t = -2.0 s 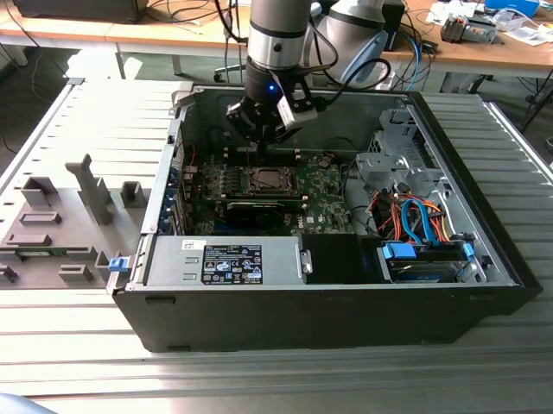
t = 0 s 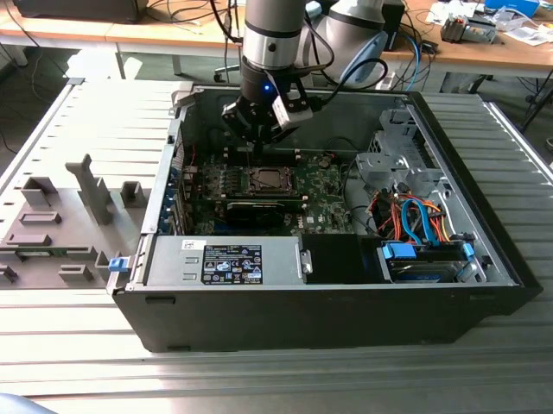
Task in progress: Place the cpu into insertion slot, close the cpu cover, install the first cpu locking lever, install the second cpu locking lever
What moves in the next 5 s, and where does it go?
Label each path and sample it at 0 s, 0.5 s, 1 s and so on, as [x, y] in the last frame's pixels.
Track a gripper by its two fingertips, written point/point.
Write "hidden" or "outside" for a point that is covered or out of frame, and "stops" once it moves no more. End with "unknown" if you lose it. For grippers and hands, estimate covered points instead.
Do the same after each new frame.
gripper: [258, 159]/[258, 159] [257, 159]/[257, 159] [256, 159]/[256, 159] [256, 159]/[255, 159] [256, 159]/[255, 159] [255, 159]/[255, 159] [255, 156]/[255, 156] [254, 155]/[253, 155] [251, 155]/[251, 155] [247, 154]/[247, 154] [244, 151]/[244, 151]

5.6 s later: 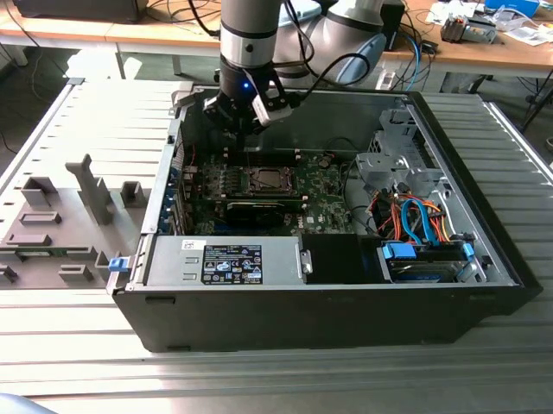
thin metal CPU locking lever: [248, 159] [248, 159] [248, 159] [248, 158] [249, 158] [250, 158] [250, 157] [251, 157] [253, 157] [261, 158] [264, 159]
gripper: [241, 148]/[240, 148] [240, 146]/[240, 146] [240, 144]/[240, 144] [242, 143]/[242, 143] [244, 143]/[244, 143] [246, 143]/[245, 143] [247, 143]/[246, 143] [248, 143]/[247, 143] stops

